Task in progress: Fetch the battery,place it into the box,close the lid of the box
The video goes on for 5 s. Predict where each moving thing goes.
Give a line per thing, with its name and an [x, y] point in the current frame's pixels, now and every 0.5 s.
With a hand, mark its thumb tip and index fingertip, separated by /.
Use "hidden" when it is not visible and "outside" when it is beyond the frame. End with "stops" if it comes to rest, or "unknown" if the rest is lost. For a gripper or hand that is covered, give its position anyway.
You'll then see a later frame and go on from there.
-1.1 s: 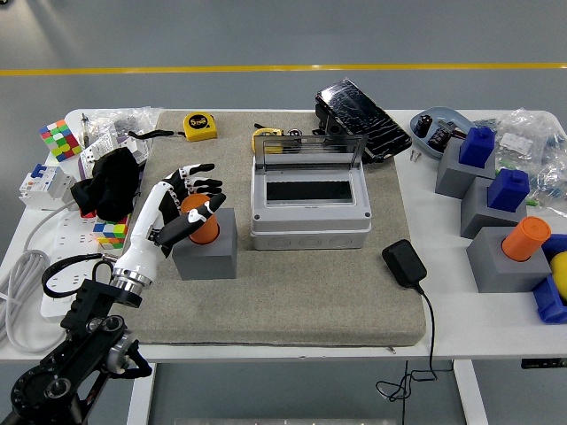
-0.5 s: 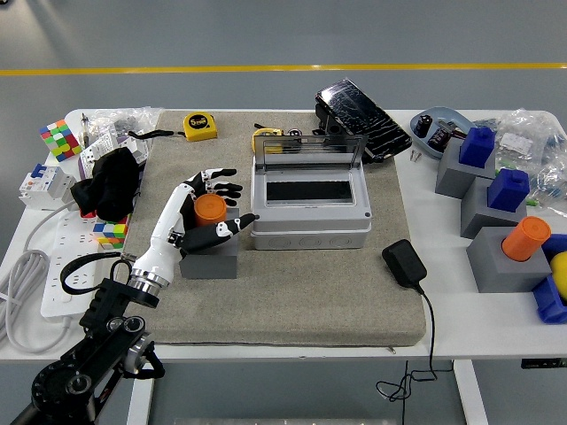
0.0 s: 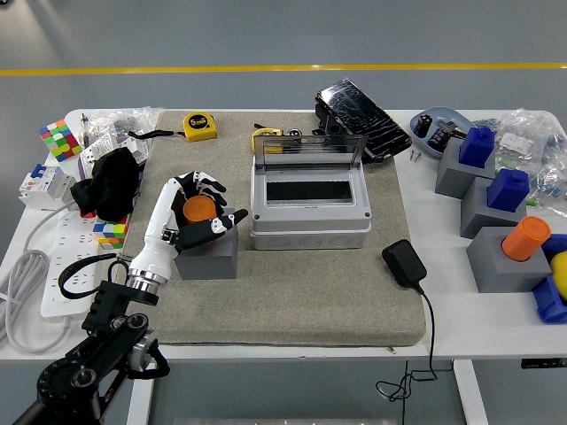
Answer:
orange cylindrical battery: [202, 218] [203, 221] [209, 208] [271, 190] [297, 182] [290, 180] [285, 190] [289, 192] [290, 191] [295, 191] [311, 192]
white and black robot hand: [246, 212]/[224, 189] [248, 205]/[218, 204] [259, 194]/[226, 196] [327, 206]/[294, 188] [354, 207]/[325, 183] [348, 200]/[319, 178] [350, 201]/[334, 172] [362, 195]/[349, 163] [335, 193]/[318, 163] [296, 207]/[280, 178] [347, 221]/[332, 190]

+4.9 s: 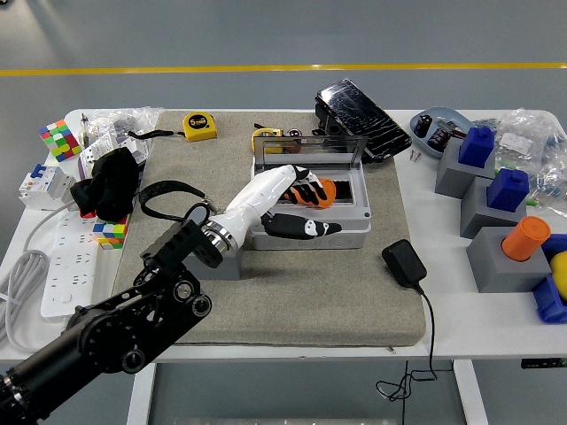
orange cylindrical battery: [311, 192] hidden [326, 197] stops
transparent box lid: [309, 151] [309, 151] [309, 151] [310, 155] [309, 184] stops
white and black robot hand: [341, 228]/[325, 197] [371, 195]/[358, 159] [346, 173]/[342, 124] [353, 184]/[343, 133] [361, 222]/[350, 172] [367, 204]/[353, 153] [297, 157]/[285, 119] [209, 145]/[201, 121] [183, 158]/[174, 133] [187, 164]/[173, 135] [190, 170]/[173, 141]

